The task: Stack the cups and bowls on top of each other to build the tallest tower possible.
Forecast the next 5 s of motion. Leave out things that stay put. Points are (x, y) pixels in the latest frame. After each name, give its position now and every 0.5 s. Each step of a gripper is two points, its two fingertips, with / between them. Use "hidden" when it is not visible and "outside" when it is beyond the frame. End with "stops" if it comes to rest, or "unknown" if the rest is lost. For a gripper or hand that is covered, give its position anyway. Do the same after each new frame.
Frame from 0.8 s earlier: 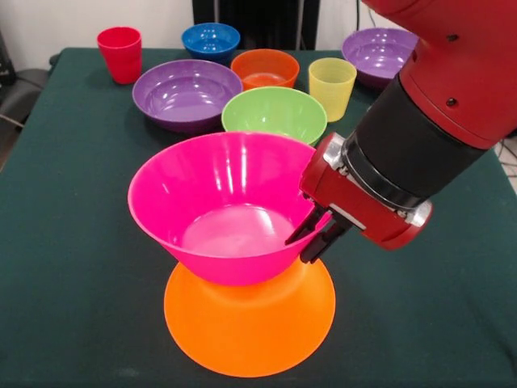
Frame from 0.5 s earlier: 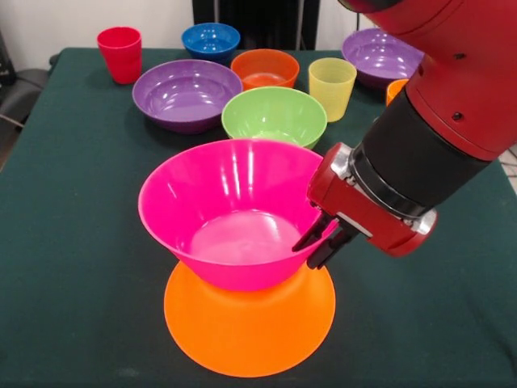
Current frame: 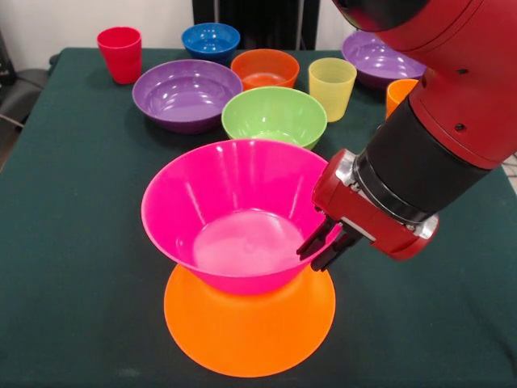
gripper: (312, 266)/(312, 266) (328, 277)/(297, 255) (336, 277)/(302, 254) (373, 263)/(334, 240) (409, 223)/(365, 203) (377, 155)/(339, 138) (339, 102)/(305, 85) (311, 75)/(280, 57) (277, 85)/(249, 69) (268, 95)/(243, 81) (263, 102)/(240, 89)

